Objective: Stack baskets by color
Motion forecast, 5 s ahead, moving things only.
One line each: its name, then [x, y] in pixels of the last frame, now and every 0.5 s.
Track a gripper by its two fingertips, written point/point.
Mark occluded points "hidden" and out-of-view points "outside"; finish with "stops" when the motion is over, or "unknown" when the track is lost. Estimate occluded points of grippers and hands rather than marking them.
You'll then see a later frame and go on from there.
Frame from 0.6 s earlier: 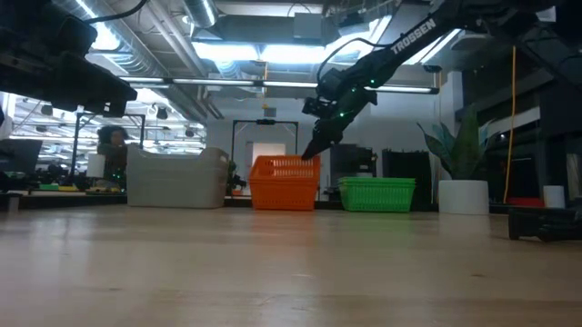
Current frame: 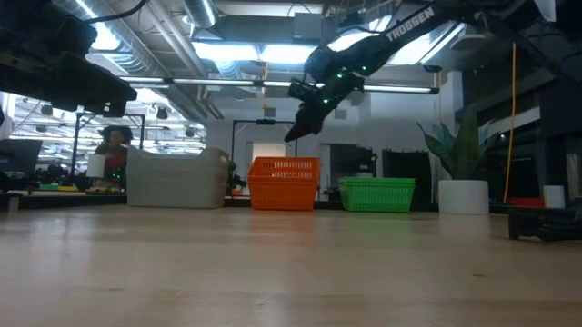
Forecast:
robot's right gripper: [285, 141]/[286, 140] [282, 166]/[283, 163] [272, 154]/[272, 154] [290, 175]/[289, 174] [293, 186]/[293, 185] [281, 157]/[282, 158] [307, 169]/[306, 171] [401, 183]/[397, 187] [453, 152]/[447, 155] [468, 105]/[460, 109] [481, 74]/[473, 79]

